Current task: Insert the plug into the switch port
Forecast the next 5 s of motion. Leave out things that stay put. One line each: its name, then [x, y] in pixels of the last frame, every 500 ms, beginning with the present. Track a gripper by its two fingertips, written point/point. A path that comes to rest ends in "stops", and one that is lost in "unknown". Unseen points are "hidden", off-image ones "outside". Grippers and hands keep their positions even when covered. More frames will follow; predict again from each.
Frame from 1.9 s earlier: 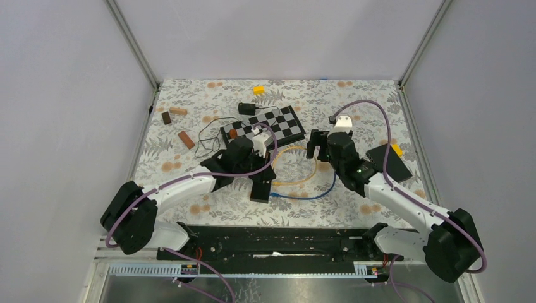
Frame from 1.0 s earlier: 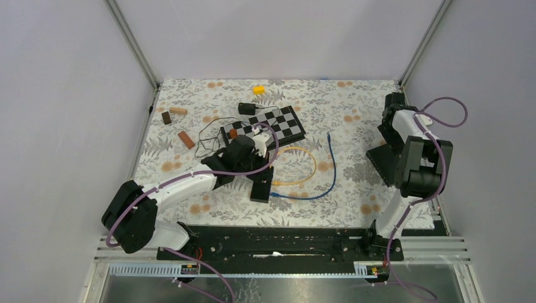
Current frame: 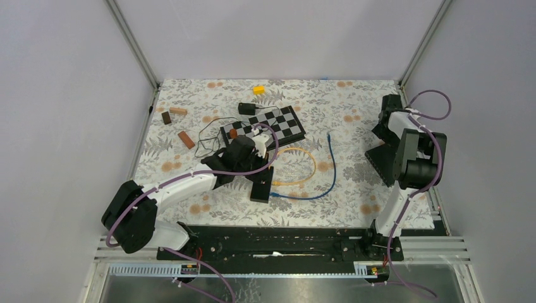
large black network switch: [387, 163] [370, 169] [370, 169] [370, 169] [370, 169] [361, 166] [347, 161] [338, 161] stops
blue ethernet cable: [317, 177] [317, 177] [315, 177] [315, 177] [315, 177] [313, 177] [309, 178] [301, 182] stops
robot's right gripper: [381, 139]/[396, 151] [338, 142]/[354, 149] [342, 139]/[361, 150] [386, 141]/[399, 161] [389, 151]/[400, 170] [382, 151]/[394, 167] [335, 131]/[352, 139] [309, 128]/[327, 131] [296, 140]/[312, 137] [295, 146]/[306, 142] [297, 145]/[297, 145]

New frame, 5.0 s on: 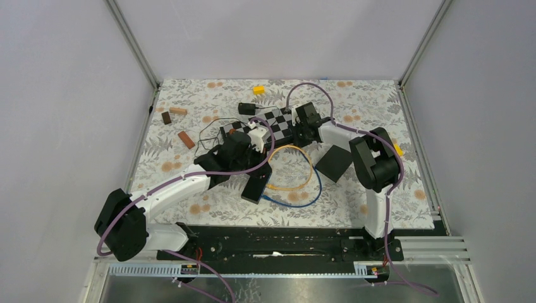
large black network switch: [337, 161] [337, 161] [337, 161] [337, 161] [337, 161] [322, 163] [308, 171] [308, 183] [308, 183] [304, 180] [301, 176]
blue ethernet cable: [300, 182] [298, 196] [316, 192] [319, 188] [322, 183] [315, 185] [307, 193] [300, 208] [294, 217] [285, 220] [288, 212]
yellow ethernet cable: [290, 167] [288, 172] [292, 168] [297, 169] [302, 170] [302, 171] [300, 172] [293, 179] [292, 179] [289, 179] [287, 179]
robot's left gripper: [269, 169]/[271, 169] [270, 170]/[271, 171] [273, 171]/[274, 171] [287, 173]/[288, 174] [289, 177]/[290, 177] [289, 177]/[290, 177] [287, 175]/[288, 176] [278, 178]/[280, 178] [278, 176]/[279, 177] [277, 176]/[278, 176] [274, 174]/[275, 174]
robot's right gripper: [296, 145]/[296, 145] [305, 156]/[305, 156] [362, 155]/[362, 155] [371, 158]/[371, 158] [364, 150]/[364, 150] [346, 144]/[346, 144] [328, 154]/[328, 154] [337, 179]/[337, 179] [335, 192]/[335, 192] [319, 195]/[319, 195] [321, 178]/[321, 178]

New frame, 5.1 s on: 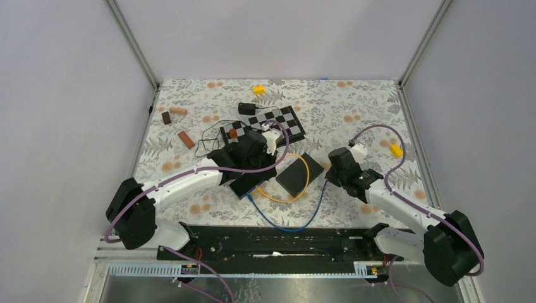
blue ethernet cable: [290, 209] [295, 206] [300, 202] [302, 201] stops
yellow ethernet cable: [286, 179] [289, 176] [291, 173] [291, 170] [291, 172] [291, 174] [291, 178] [293, 176] [296, 175] stops
robot's left gripper: [274, 172]/[275, 173] [278, 170]/[279, 170] [278, 163]/[279, 163] [277, 155]/[277, 157] [275, 160]/[276, 161] [273, 164]/[274, 166] [270, 148]/[276, 169] [264, 124]/[279, 147] [276, 130]/[285, 148] [282, 138]/[290, 148] [289, 147]/[289, 147]
robot's right gripper: [330, 174]/[330, 174] [341, 162]/[350, 167] [331, 136]/[349, 139] [305, 150]/[313, 135] [283, 166]/[284, 148] [283, 162]/[284, 147] [284, 160]/[284, 160] [294, 157]/[294, 157] [300, 153]/[300, 153] stops

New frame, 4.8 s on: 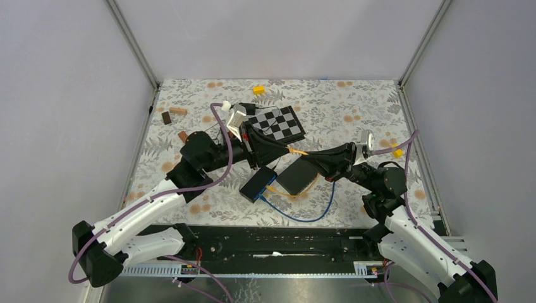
yellow ethernet cable: [297, 175] [298, 182] [298, 190] stops
robot's left gripper: [288, 145]/[289, 148] [288, 155]/[288, 156] [287, 172]/[287, 173] [288, 171]/[288, 172] [288, 171]/[288, 172] [289, 170]/[289, 170] [289, 153]/[289, 180] [281, 146]/[286, 173] [290, 153]/[290, 180] [295, 160]/[290, 187] [295, 153]/[293, 180]
robot's right gripper: [302, 153]/[302, 153] [297, 166]/[302, 148] [295, 184]/[295, 162] [292, 176]/[292, 164] [292, 176]/[292, 165] [292, 173]/[292, 169] [294, 169]/[294, 169] [297, 163]/[297, 163] stops

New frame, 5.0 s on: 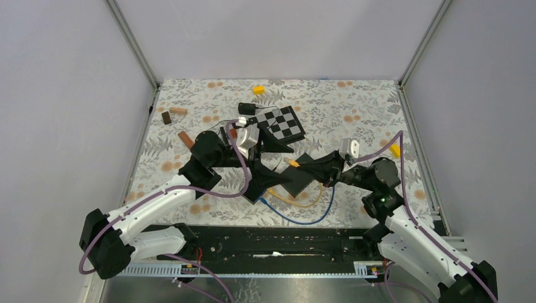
small black network box: [258, 184] [258, 184] [258, 184] [258, 184] [257, 184] [254, 185] [254, 187] [253, 187] [250, 181] [249, 177] [249, 177]
yellow ethernet cable: [301, 188] [307, 196] [309, 208] [305, 215] [304, 215] [297, 212] [298, 210] [298, 212] [294, 214] [290, 214] [289, 214]
robot's left gripper: [294, 151]/[294, 178] [283, 129]/[295, 141] [283, 151]/[297, 157] [288, 161]/[301, 167] [285, 161]/[299, 168] [266, 159]/[282, 165] [261, 196]/[276, 199] [260, 199]/[275, 200] [252, 192]/[269, 193] [269, 153]/[284, 158] [275, 158]/[288, 163]
robot's right gripper: [297, 165]/[297, 165] [313, 166]/[313, 166] [314, 186]/[314, 186] [311, 203]/[311, 203] [308, 200]/[308, 200] [292, 194]/[292, 194] [296, 191]/[296, 191] [300, 193]/[300, 193] [301, 195]/[301, 195] [298, 197]/[298, 197] [295, 194]/[295, 194]

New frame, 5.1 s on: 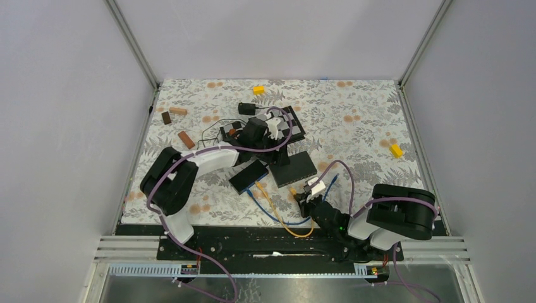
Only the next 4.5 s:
yellow ethernet cable: [289, 213] [291, 210] [292, 207] stops
robot's right gripper: [295, 194]/[295, 194] [303, 192]/[303, 192] [307, 182]/[307, 182] [306, 183]/[306, 183] [305, 192]/[305, 192] [305, 185]/[305, 185] [305, 179]/[305, 179] [306, 179]/[306, 179] [303, 187]/[303, 187] [297, 185]/[297, 185]

